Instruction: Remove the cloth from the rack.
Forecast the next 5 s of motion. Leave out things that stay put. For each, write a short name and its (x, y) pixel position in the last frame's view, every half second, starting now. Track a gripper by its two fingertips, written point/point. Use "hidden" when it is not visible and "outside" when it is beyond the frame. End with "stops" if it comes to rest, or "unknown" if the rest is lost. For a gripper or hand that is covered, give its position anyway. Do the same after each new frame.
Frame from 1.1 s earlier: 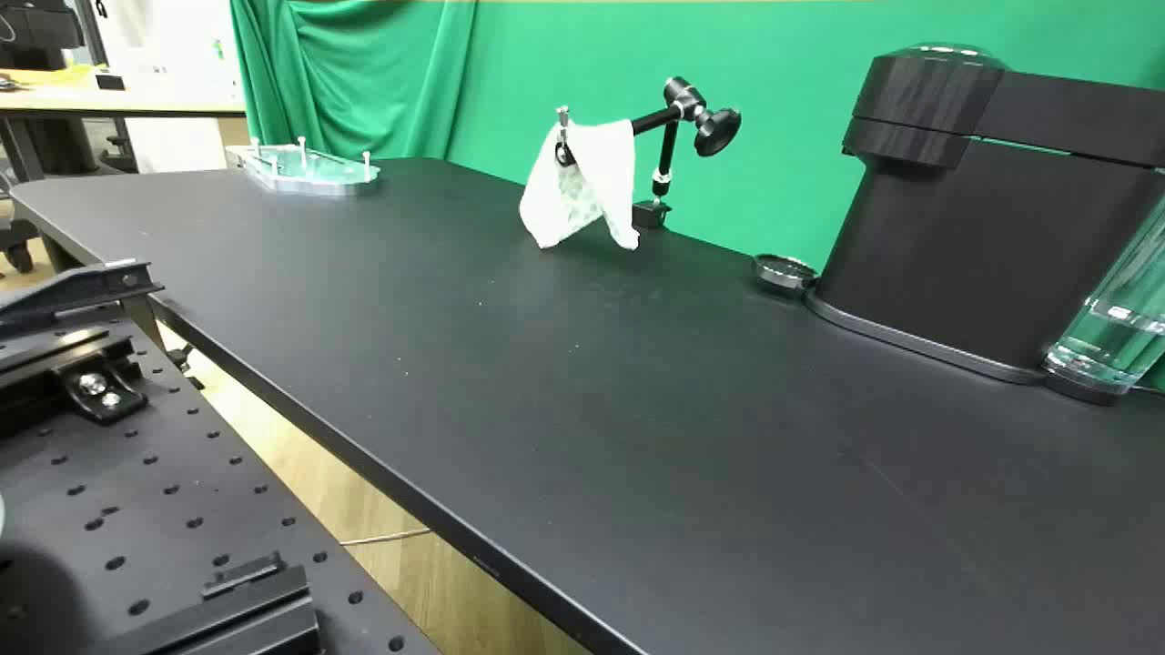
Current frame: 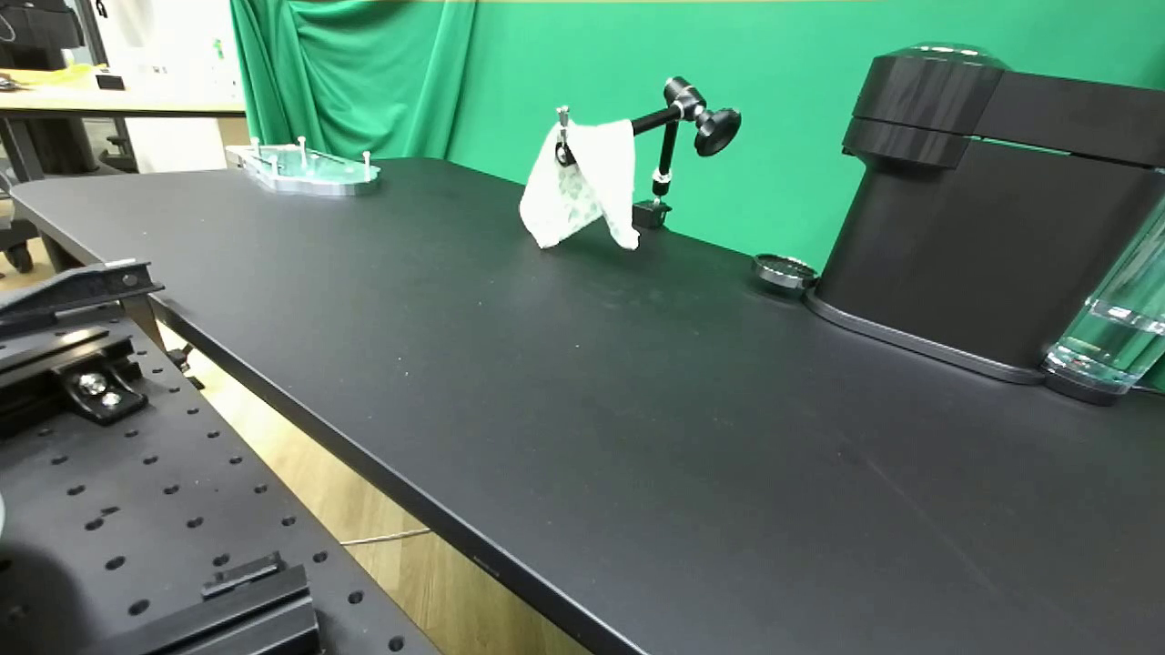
gripper: outside outside outside (646, 26)/(600, 12) (640, 29)/(594, 14) (629, 52)/(584, 36) (617, 109)/(575, 89) (602, 132)/(569, 112) (590, 134)/(578, 126) (582, 135)/(580, 133) (597, 131)/(579, 118)

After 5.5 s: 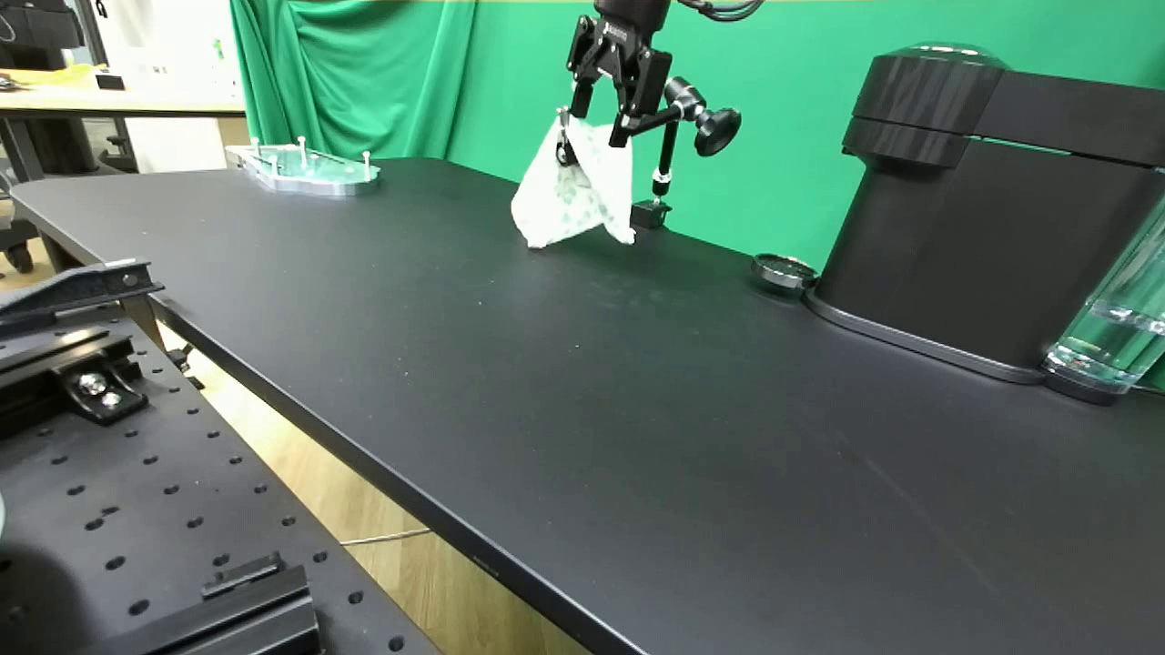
white patterned cloth: (575, 184) (575, 185) (575, 187) (573, 188) (571, 189) (573, 186) (581, 179) (665, 150) (745, 161) (756, 215) (657, 276)
gripper: (616, 148)/(580, 121) (604, 162)/(589, 147) (598, 165)/(598, 164) (594, 171)/(594, 171) (581, 174)/(581, 174) (583, 171)/(583, 171) (630, 145)/(630, 144) (739, 80)/(738, 79) outside (782, 20)/(781, 20) (706, 88)/(690, 80)

